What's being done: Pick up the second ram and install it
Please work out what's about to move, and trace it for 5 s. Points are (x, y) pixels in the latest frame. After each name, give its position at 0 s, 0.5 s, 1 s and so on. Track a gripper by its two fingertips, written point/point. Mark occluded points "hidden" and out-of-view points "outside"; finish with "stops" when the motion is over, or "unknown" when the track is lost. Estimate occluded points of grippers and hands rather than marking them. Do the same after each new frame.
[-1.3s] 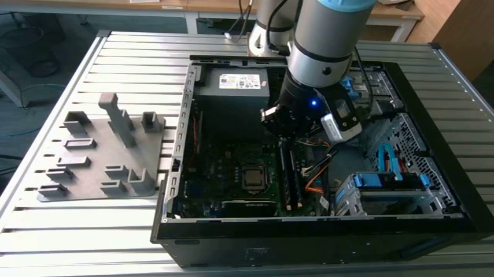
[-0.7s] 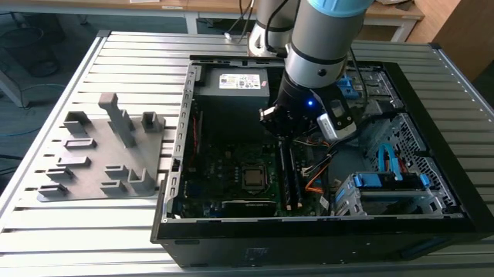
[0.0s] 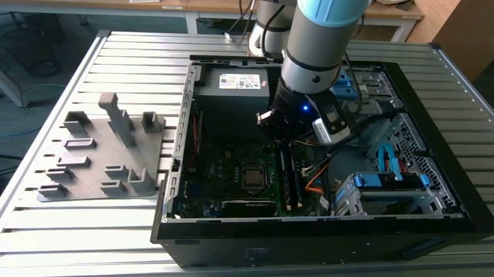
gripper: (283, 147)/(283, 147) (282, 150)/(282, 150) (282, 150)/(282, 150) (283, 148)/(282, 148) (284, 154)/(284, 154) (285, 163)/(284, 163) (286, 172)/(286, 172) (286, 179)/(286, 179) (286, 180)/(286, 180) (287, 177)/(287, 177) (287, 173)/(287, 173)

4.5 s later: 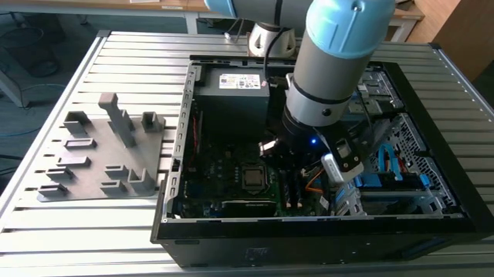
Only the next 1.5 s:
gripper: (287, 177)/(287, 177) (287, 173)/(287, 173) (286, 164)/(286, 164) (287, 159)/(287, 159)

